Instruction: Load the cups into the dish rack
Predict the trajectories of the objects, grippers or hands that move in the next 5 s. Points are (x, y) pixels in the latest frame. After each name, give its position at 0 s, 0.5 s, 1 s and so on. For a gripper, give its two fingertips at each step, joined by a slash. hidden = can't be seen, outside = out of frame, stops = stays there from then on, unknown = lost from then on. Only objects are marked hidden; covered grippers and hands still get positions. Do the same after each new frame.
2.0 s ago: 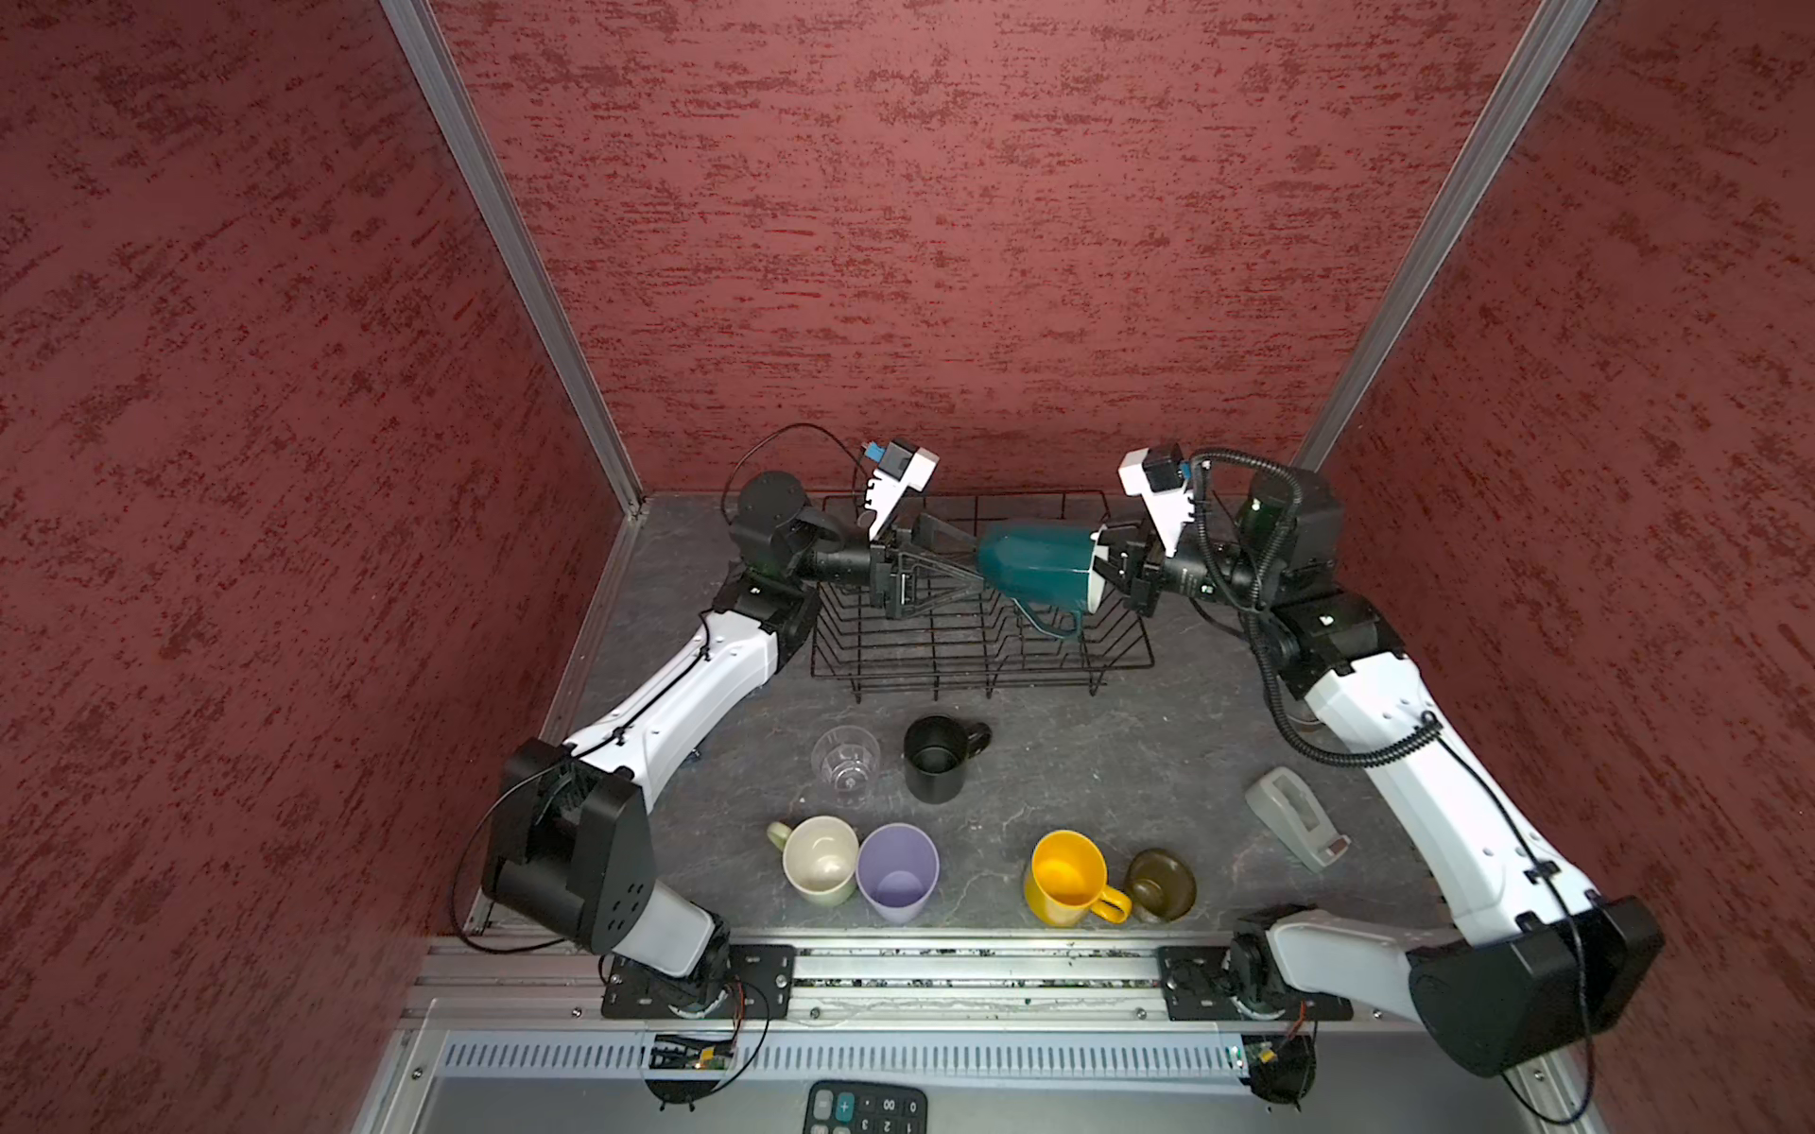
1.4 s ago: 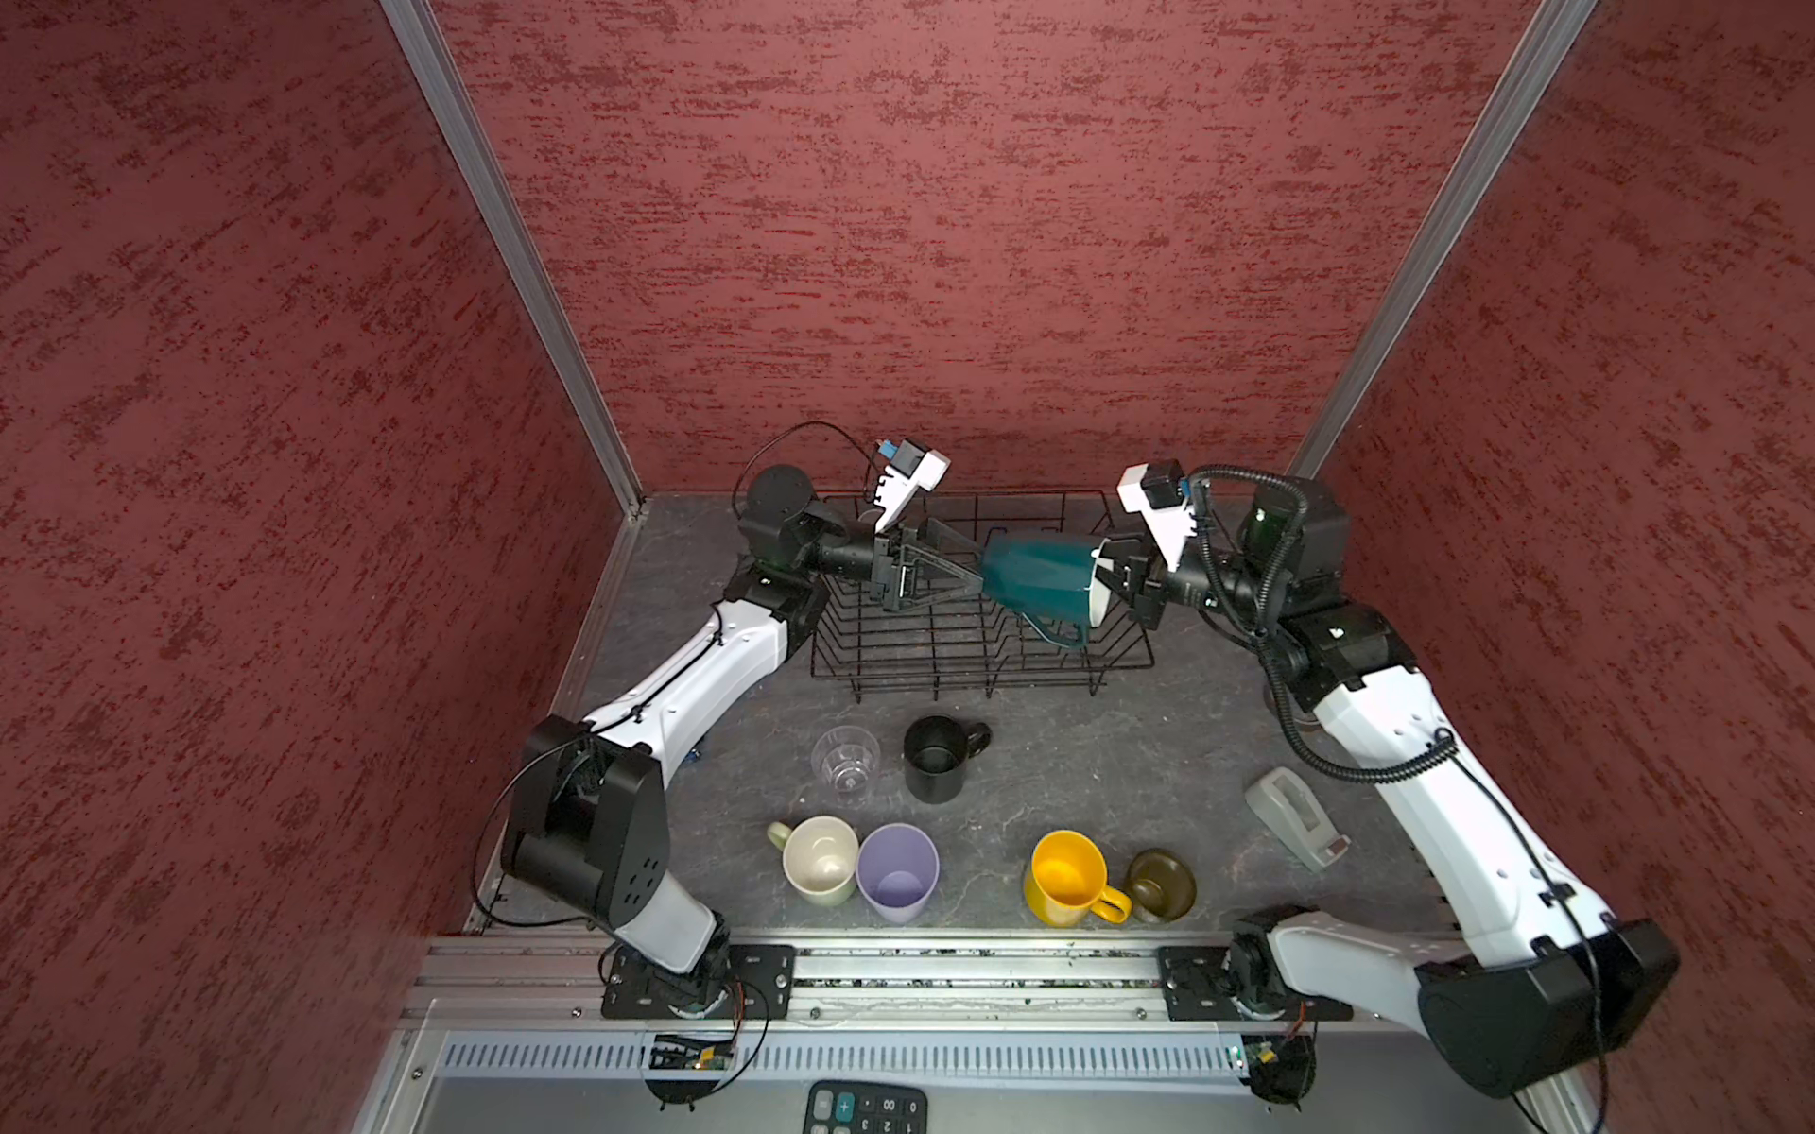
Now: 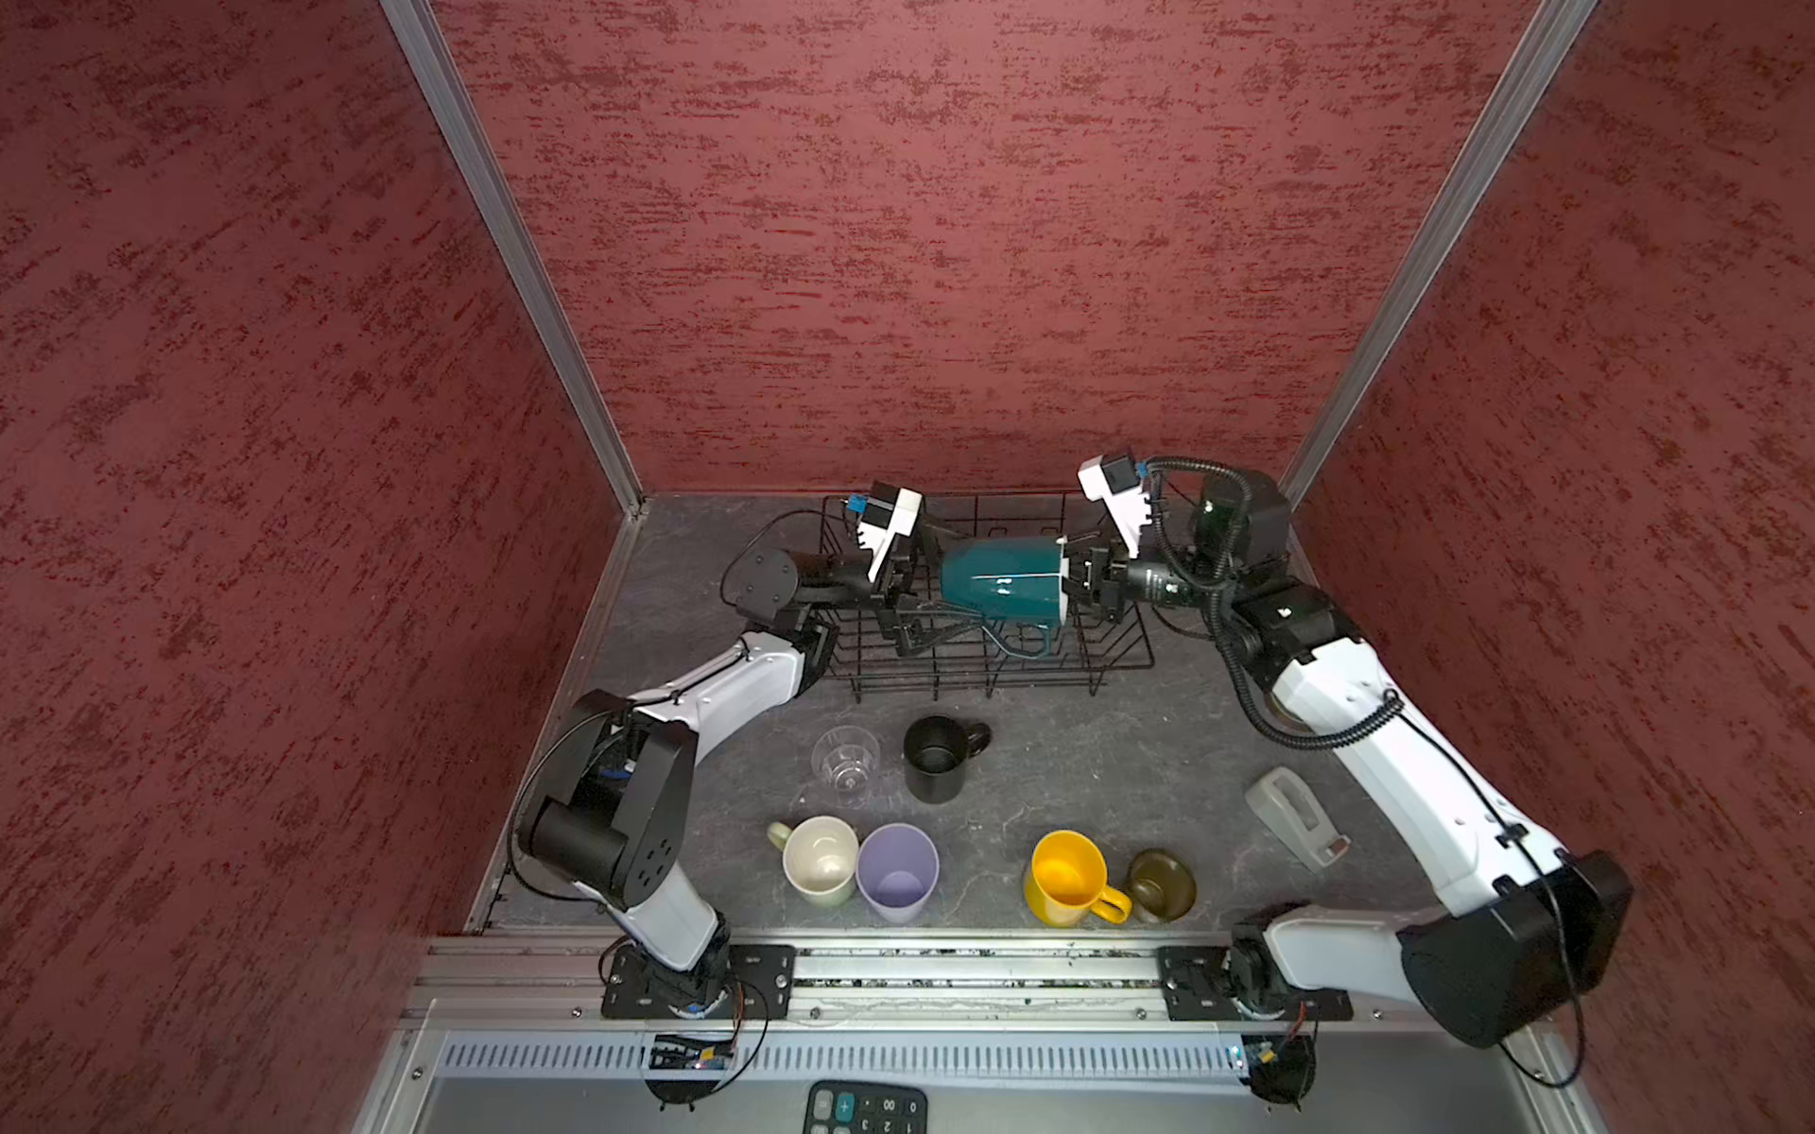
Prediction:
teal mug: (1004, 584) (984, 587) (981, 583) (980, 580) (976, 574) (969, 561) (959, 544) (950, 522) (950, 505) (952, 532) (949, 565)
robot's left gripper: (991, 549)/(981, 618) (999, 550)/(988, 618) (1003, 553)/(992, 612) (1002, 549)/(992, 607) (995, 543)/(990, 601) (981, 533)/(983, 588) (958, 520)/(971, 563) (936, 505)/(965, 530) (924, 490)/(965, 493) (928, 521)/(975, 518) (918, 550)/(967, 548)
robot's right gripper: (1023, 560)/(1024, 557) (1003, 567)/(1004, 564) (998, 566)/(999, 564) (998, 563)/(999, 561) (994, 559)/(996, 555) (995, 550)/(1000, 545) (1024, 528)/(1050, 515) (1074, 504)/(1121, 509) (1090, 521)/(1144, 532) (1094, 531)/(1150, 542) (1090, 551)/(1145, 562)

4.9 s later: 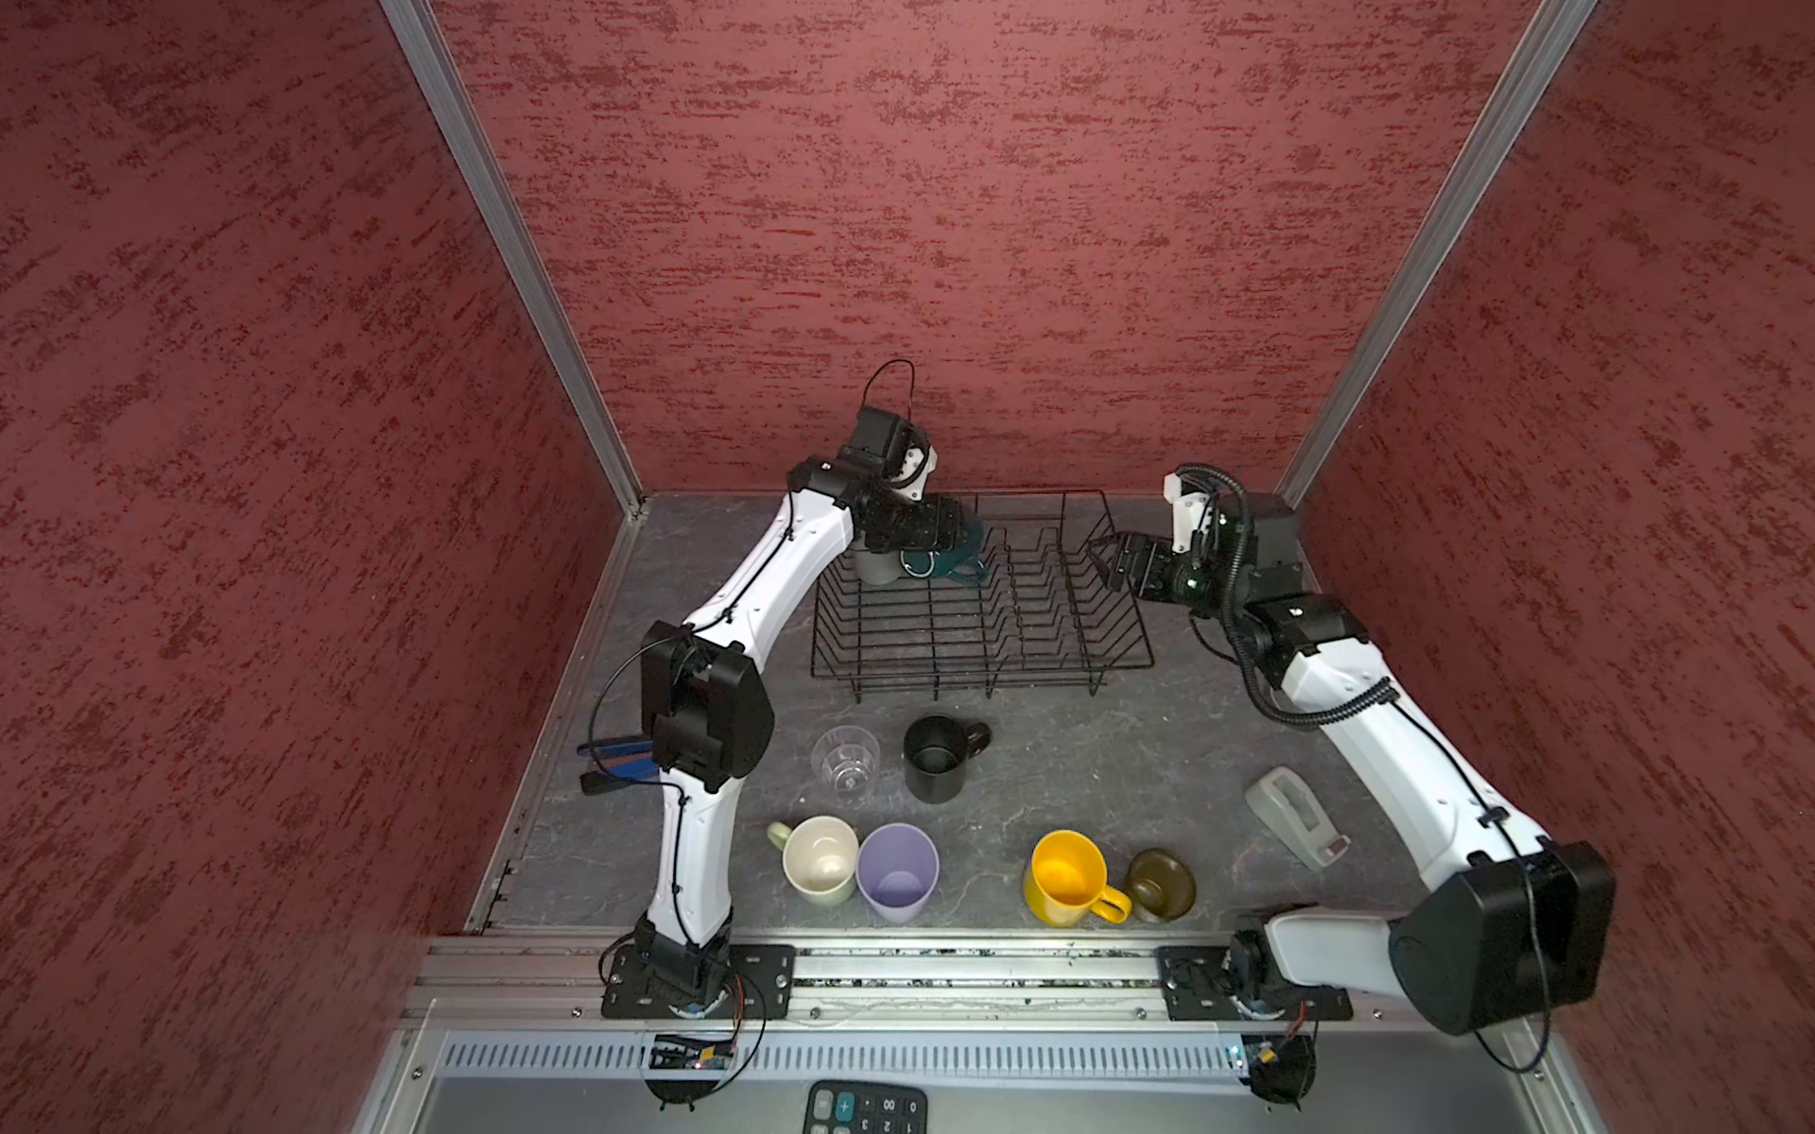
teal mug: (953, 553) (936, 615) (933, 624) (942, 621) stops
robot's left gripper: (918, 539)/(968, 538) (907, 608)/(955, 605) (910, 613)/(958, 612) (917, 611)/(961, 610) (936, 598)/(960, 597) (928, 595)/(990, 599) (911, 553)/(981, 572) (911, 534)/(975, 546) (920, 598)/(977, 612) (920, 608)/(975, 619) (922, 614)/(971, 621)

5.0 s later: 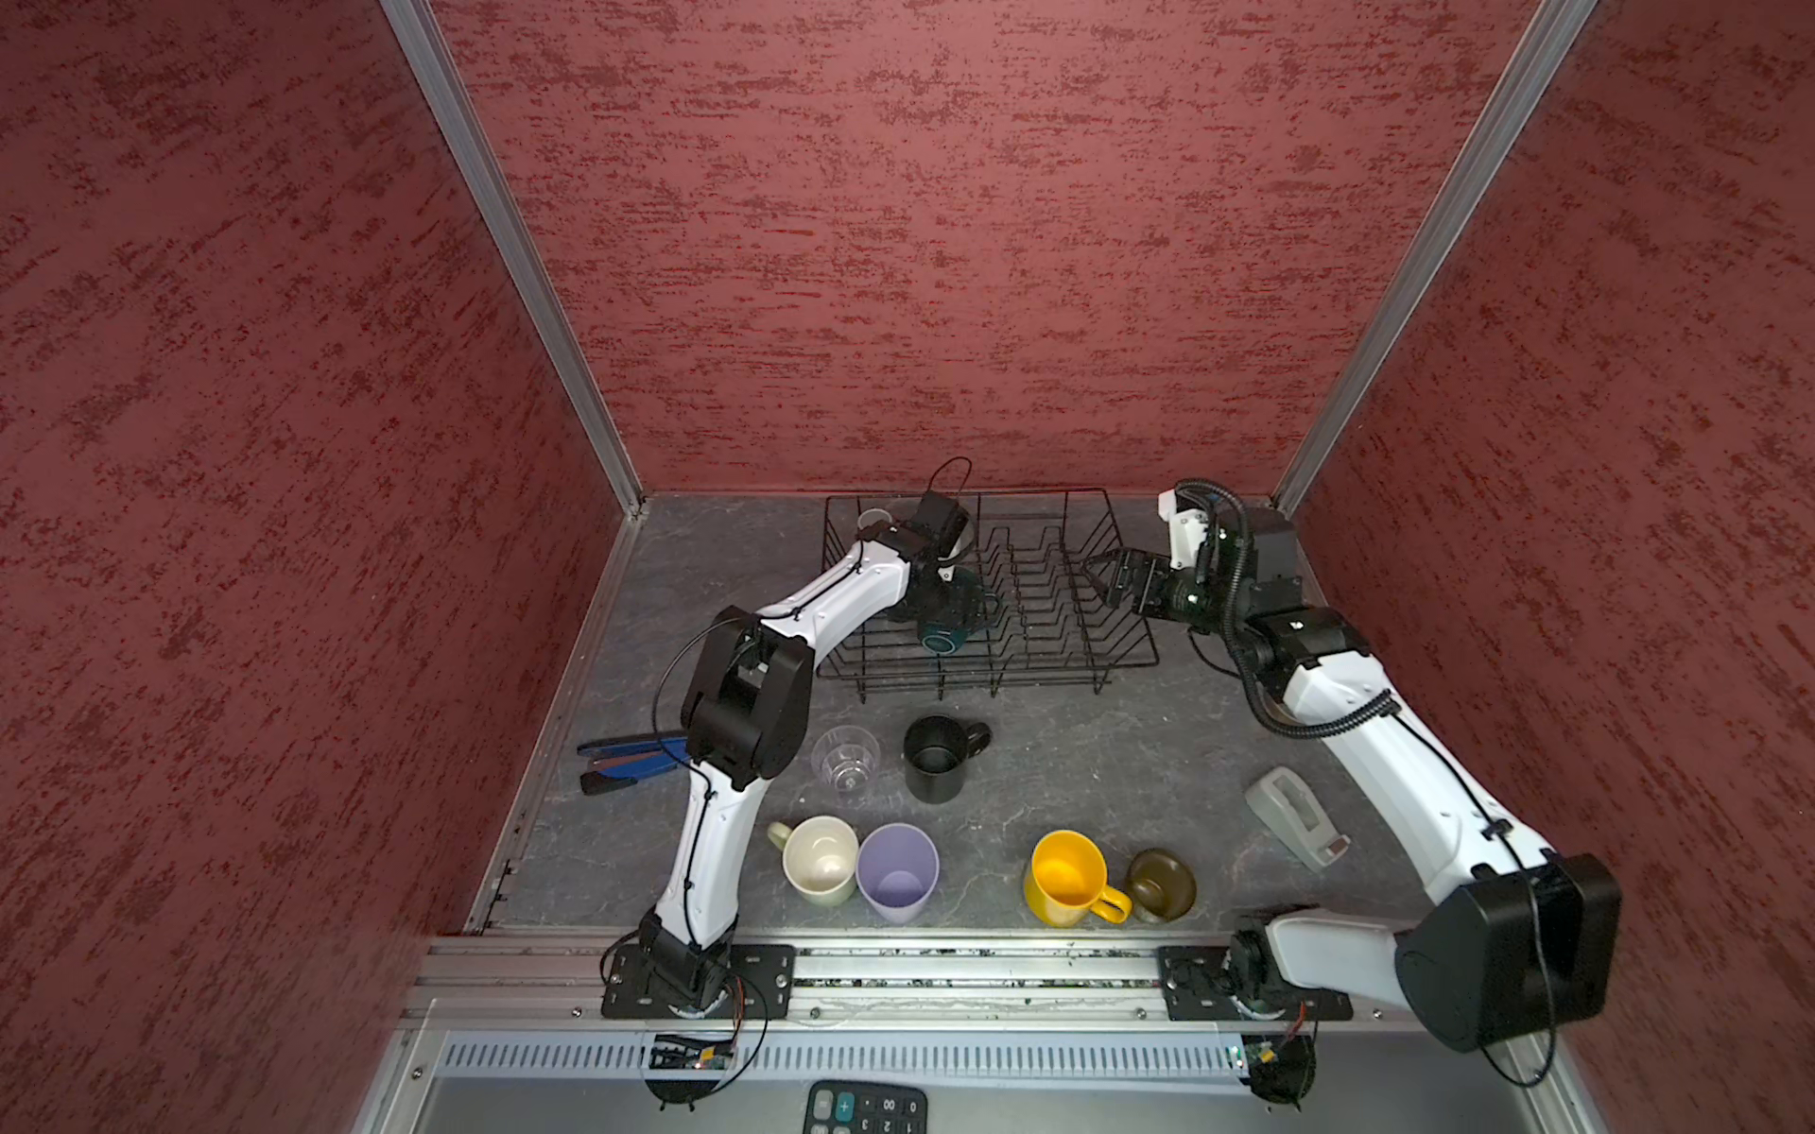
teal mug: (947, 612) (945, 612) (947, 610) (949, 610) (941, 594) (937, 561) (943, 556) (954, 563) stops
robot's left gripper: (922, 614)/(971, 621) (923, 614)/(971, 618) (923, 609)/(975, 613) (928, 617)/(978, 622) (922, 612)/(972, 614) (911, 565)/(959, 553) (932, 583)/(976, 571) (955, 582)/(997, 572) stops
robot's right gripper: (1085, 564)/(1138, 575) (1085, 565)/(1137, 576) (1085, 565)/(1137, 576) (1084, 567)/(1137, 578) (1084, 568)/(1136, 579) (1074, 563)/(1115, 573) (1028, 564)/(1050, 576) (1005, 556)/(1022, 566) (1004, 552)/(1014, 559) stops

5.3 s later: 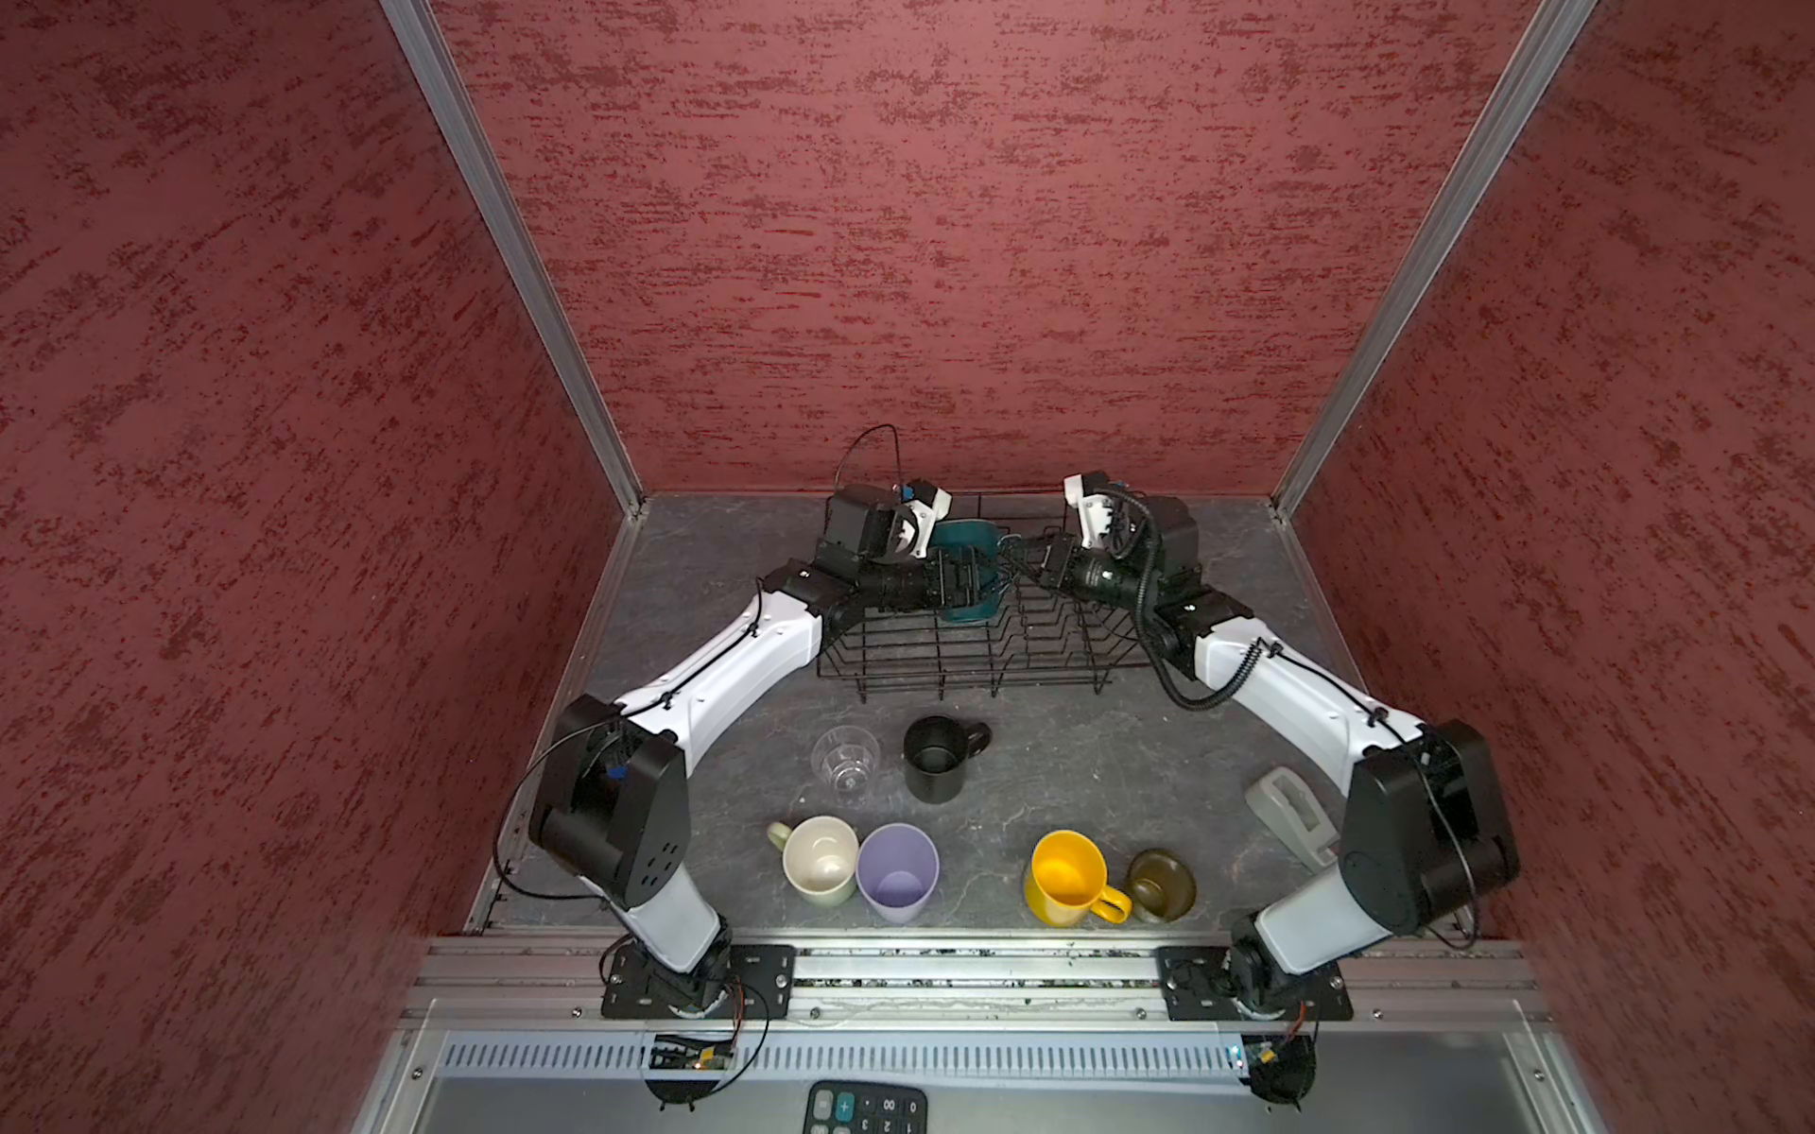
robot's left gripper: (961, 583)/(1010, 577) (951, 584)/(999, 578) (932, 567)/(977, 562) (883, 538)/(924, 548) (907, 517)/(921, 556) (926, 522)/(926, 558) (953, 546)/(947, 576) (964, 561)/(958, 578) (968, 573)/(966, 578) (968, 573)/(965, 577) (963, 561)/(962, 563)

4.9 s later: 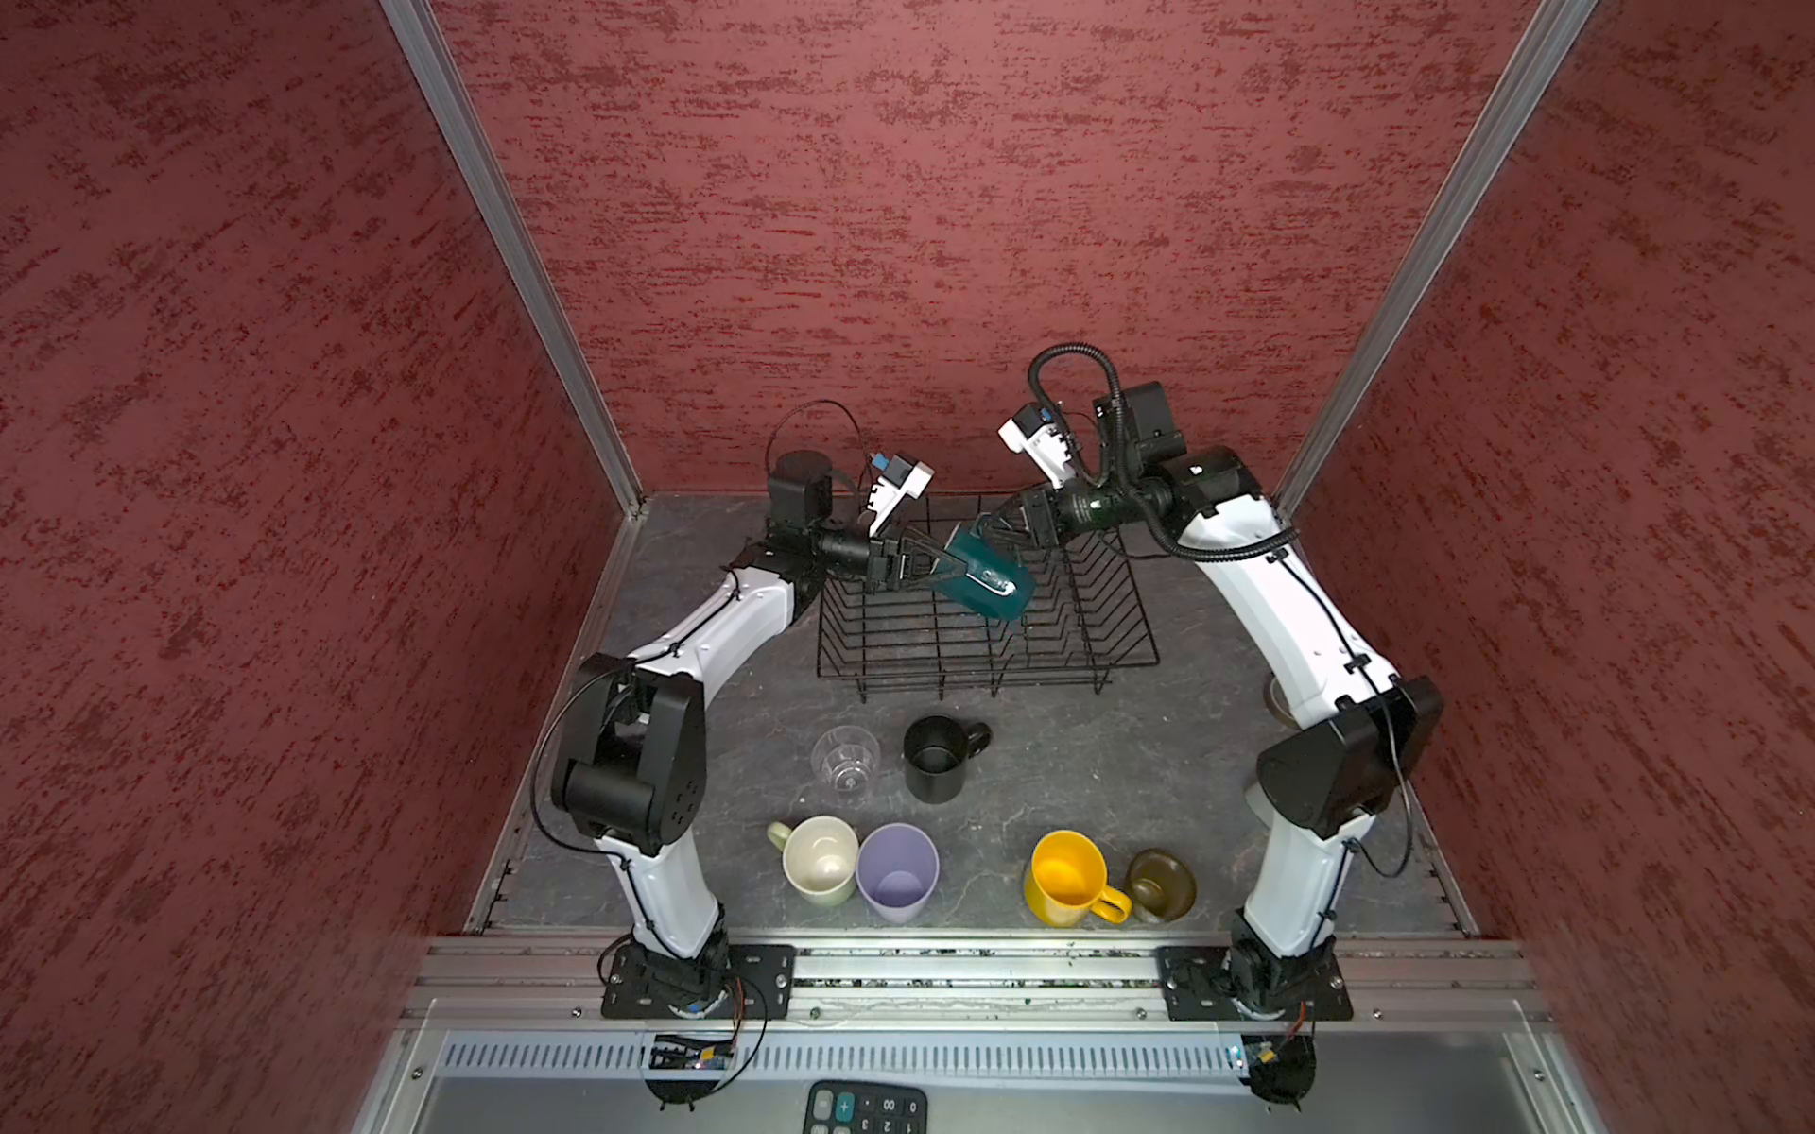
teal mug: (984, 573) (973, 556) (964, 541) (976, 527) (995, 536) (995, 536) (994, 534) (993, 533) (995, 536) (1004, 539) (1031, 523)
robot's left gripper: (965, 565)/(964, 568) (953, 555)/(952, 557) (946, 543)/(947, 545) (954, 531)/(954, 533) (973, 541)/(973, 544) (977, 542)/(976, 545) (976, 538)/(976, 540) (982, 531)/(979, 544) (986, 521)/(981, 554) (968, 506)/(966, 547) (904, 467)/(930, 508)
robot's right gripper: (983, 528)/(995, 522) (981, 519)/(1009, 512) (1055, 507)/(1085, 509) (1051, 519)/(1062, 516) (1031, 528)/(1041, 525) (1004, 538)/(1012, 536) (1001, 532)/(1005, 529) (996, 537)/(1000, 534) (999, 540)/(1006, 536) (1007, 542)/(1021, 539) (1046, 529)/(1082, 528)

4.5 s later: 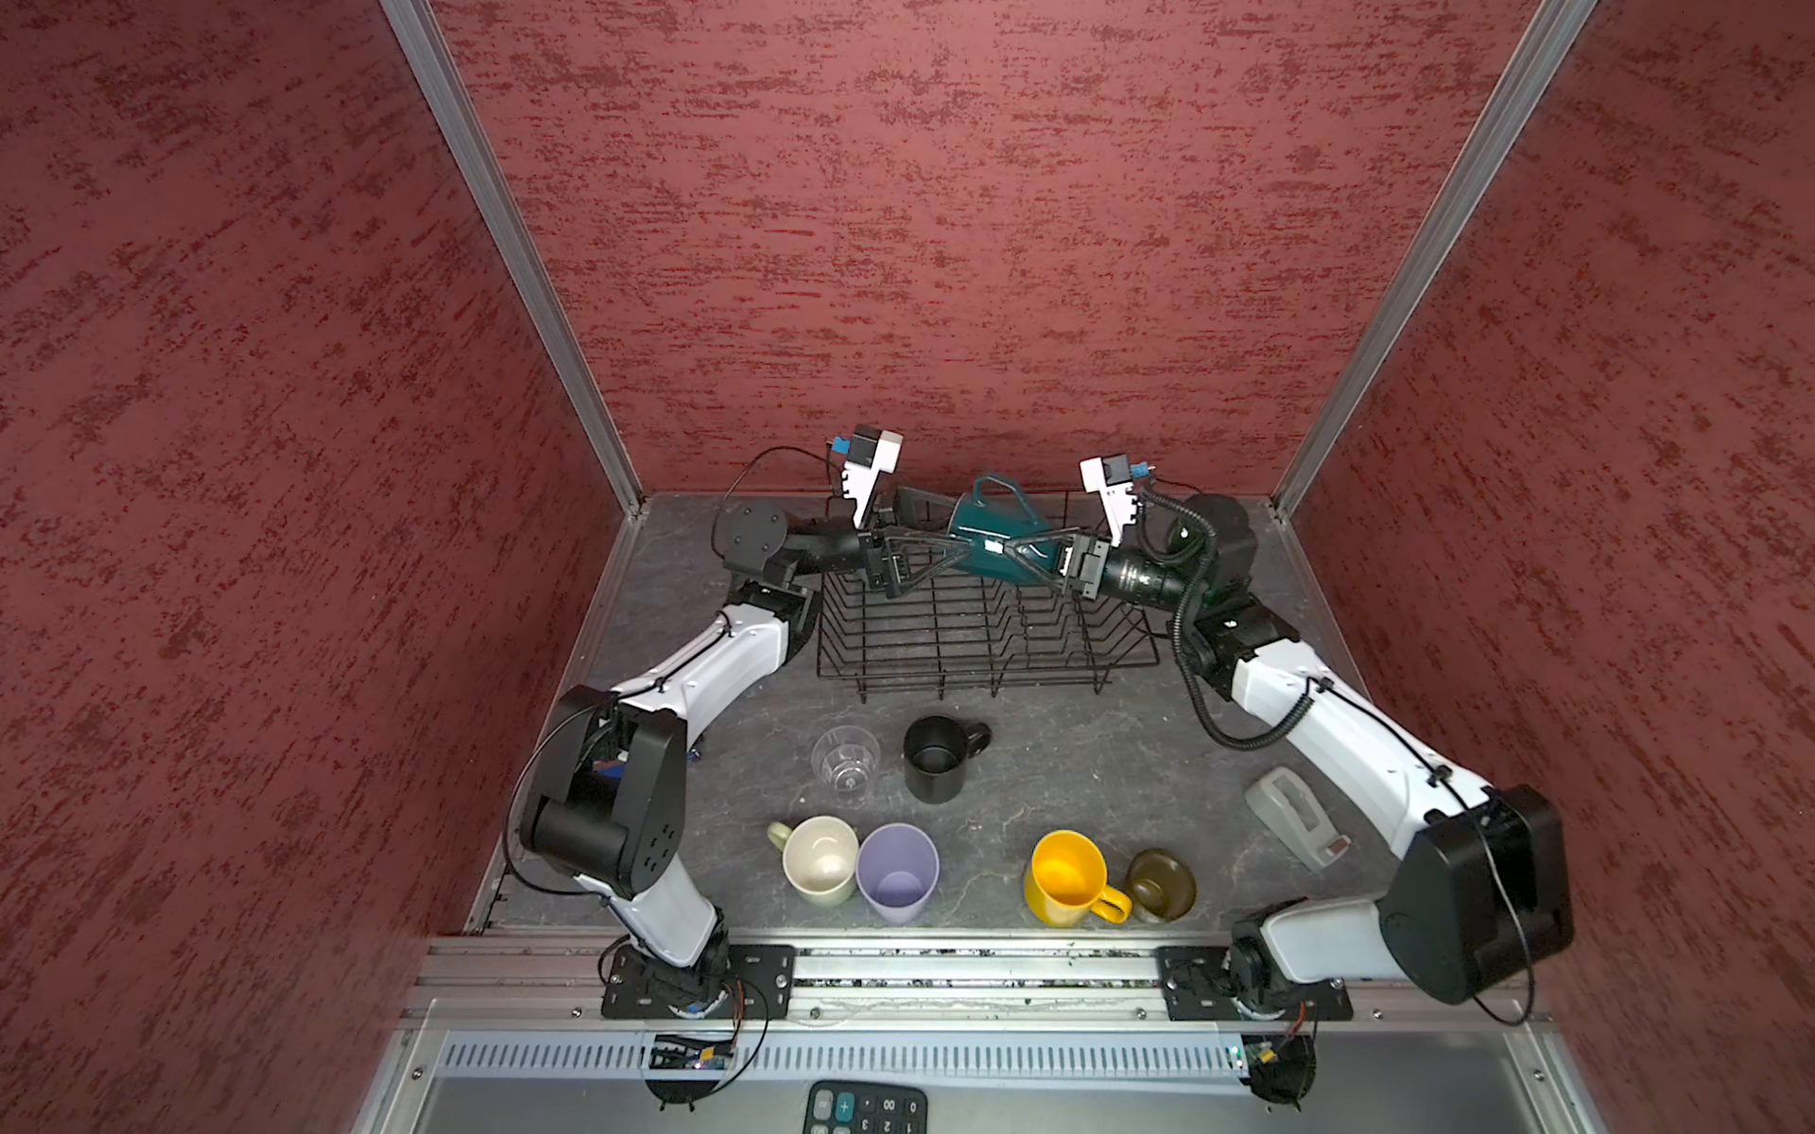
teal mug: (1004, 539) (1031, 523) (1058, 508) (1058, 512) (1060, 508) (1068, 519) (1065, 538) (1060, 548) stops
robot's left gripper: (968, 506)/(966, 547) (904, 467)/(930, 508) (838, 470)/(898, 495) (784, 507)/(855, 536) (763, 516)/(839, 547) (760, 530)/(836, 559) stops
robot's right gripper: (1007, 542)/(1021, 539) (1046, 529)/(1082, 528) (1070, 504)/(1125, 505) (1062, 510)/(1117, 506) (1062, 505)/(1113, 492) (1066, 520)/(1114, 503) (1057, 537)/(1102, 520) (1051, 551)/(1094, 534) (1049, 553)/(1093, 538) (1045, 553)/(1088, 540) (1040, 527)/(1097, 515)

